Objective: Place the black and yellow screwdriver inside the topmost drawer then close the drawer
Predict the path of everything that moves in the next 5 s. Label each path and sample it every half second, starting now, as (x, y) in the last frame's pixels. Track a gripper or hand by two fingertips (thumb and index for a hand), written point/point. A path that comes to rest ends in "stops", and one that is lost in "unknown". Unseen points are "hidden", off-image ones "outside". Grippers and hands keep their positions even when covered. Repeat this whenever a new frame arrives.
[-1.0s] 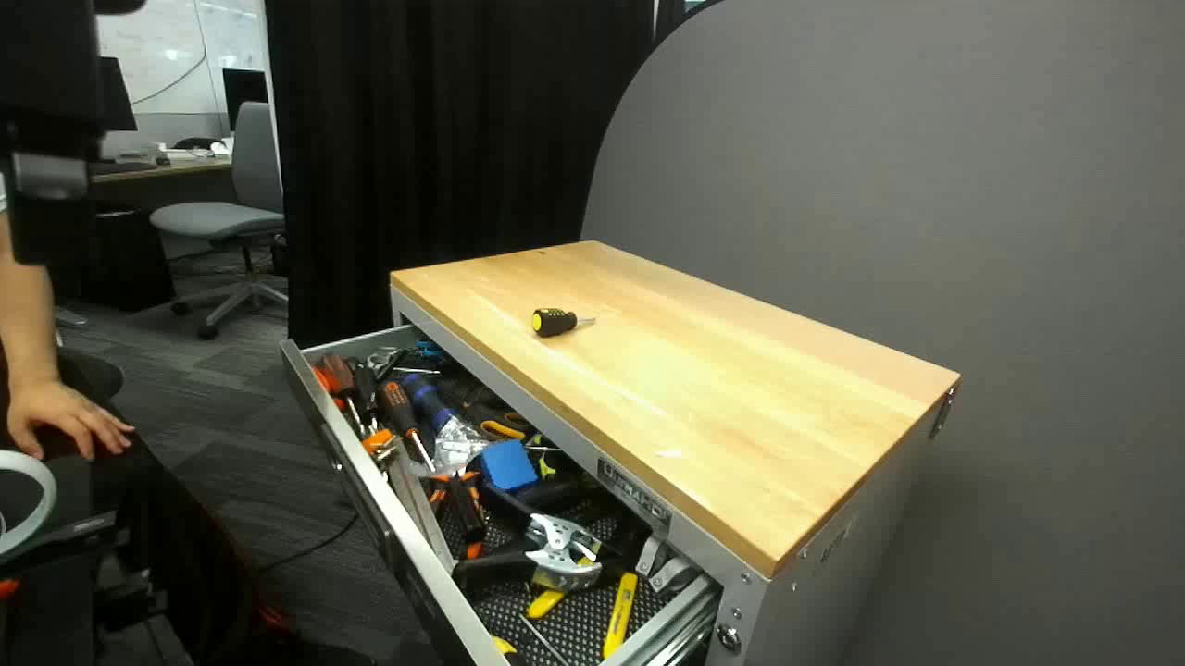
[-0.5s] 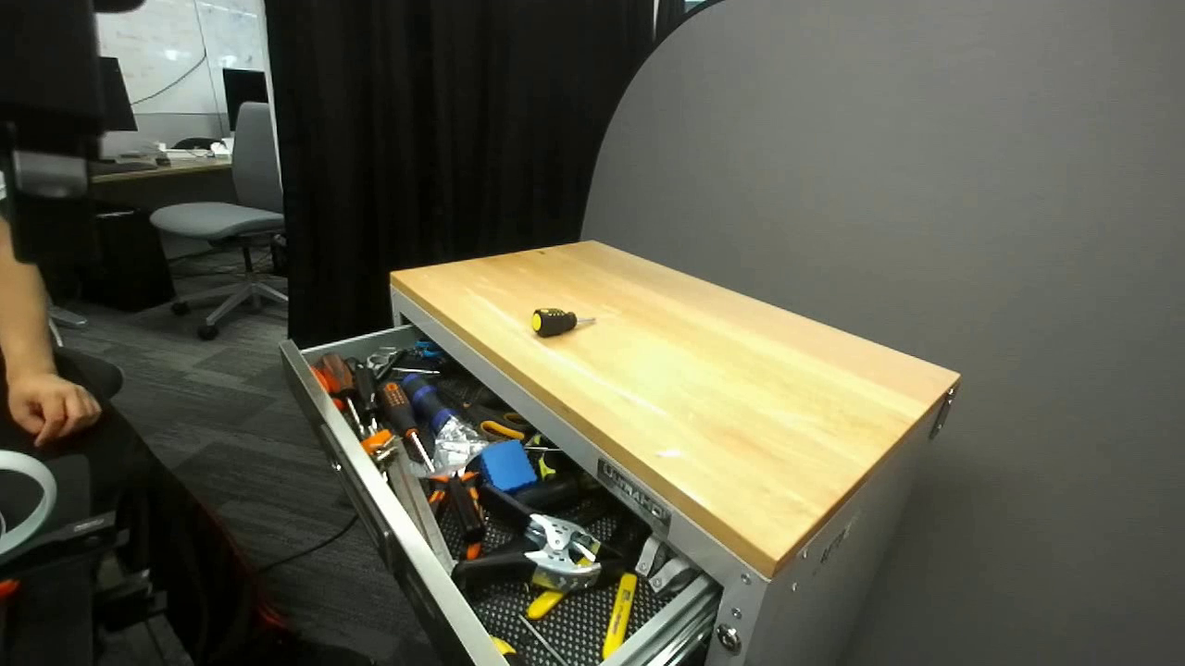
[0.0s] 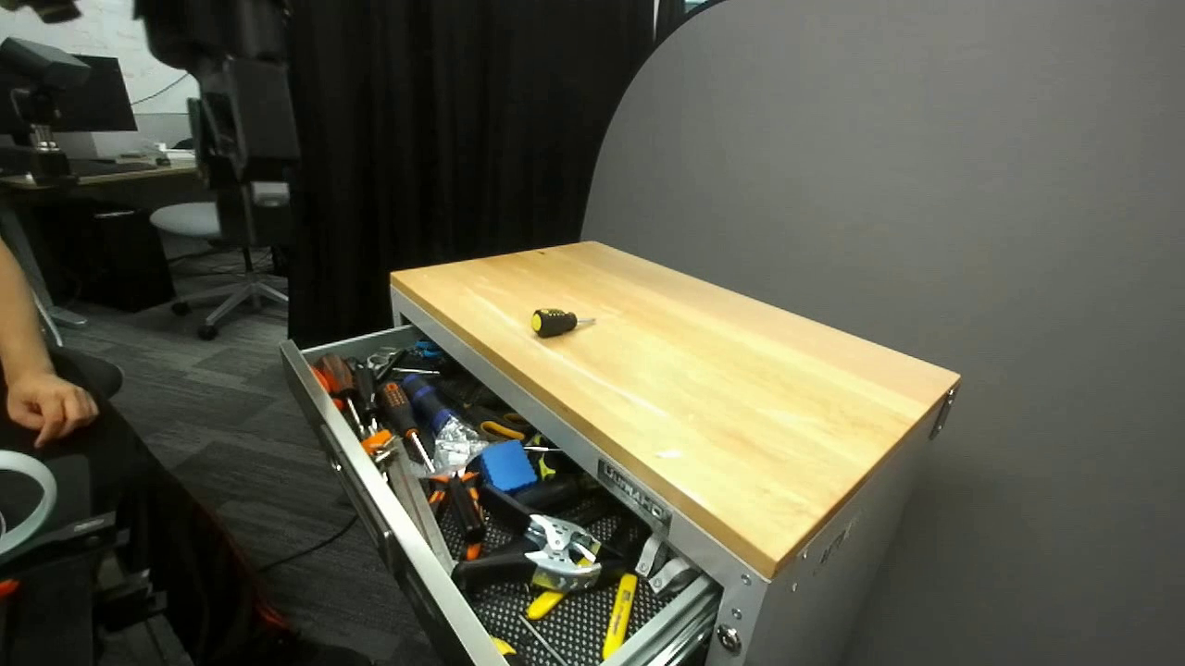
black and yellow stubby screwdriver: (559, 322) (559, 322) (559, 322) (559, 322) (559, 322) (559, 322) (551, 324) (532, 328) (488, 347) (419, 407) (395, 450)
gripper: (276, 247)/(243, 244) (430, 254)/(389, 255) (497, 296)/(460, 289) (514, 304)/(485, 294) (536, 312)/(510, 300) (556, 316)/(530, 304) (561, 324)/(548, 318) (555, 325)/(546, 321) (487, 351)/(479, 345) (410, 390)/(407, 383) (375, 408)/(370, 393)

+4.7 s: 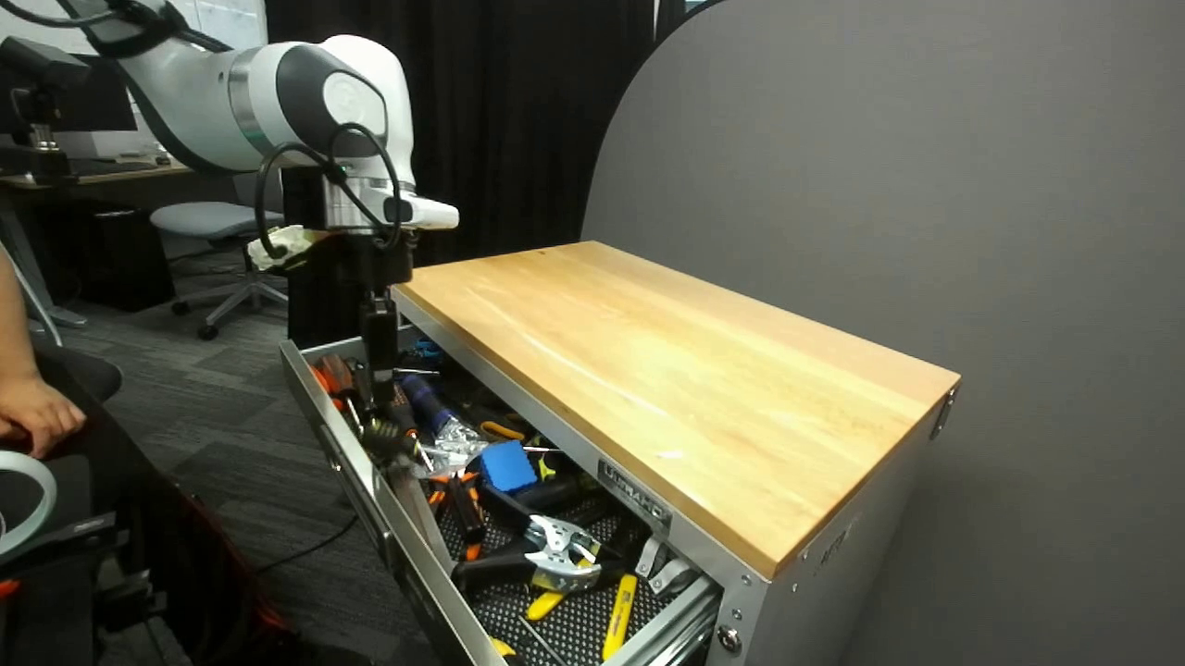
black and yellow stubby screwdriver: (394, 446) (396, 453) (400, 452) (404, 451) (412, 447) (450, 425) (483, 407) hidden hidden hidden hidden
metal tool drawer with black front: (487, 507) (487, 507) (490, 506) (493, 504) (500, 503) (526, 501) (549, 499) (555, 497) stops
human hand: (9, 433)/(35, 459) (8, 436)/(39, 461) (8, 437)/(39, 461) (9, 437)/(40, 461) (9, 437)/(41, 461) (9, 438)/(41, 460) (10, 439)/(40, 459) (12, 442)/(38, 459) (15, 446)/(35, 459) (36, 424)/(60, 436) (56, 403)/(85, 414)
gripper: (387, 399)/(384, 389) (359, 428)/(354, 404) (290, 509)/(292, 478) (300, 493)/(300, 488) (323, 488)/(323, 486) (382, 448)/(382, 447) (427, 427)/(426, 426) (440, 408)/(439, 407) (446, 404)/(444, 401) (441, 365)/(428, 351) (340, 248)/(306, 238)

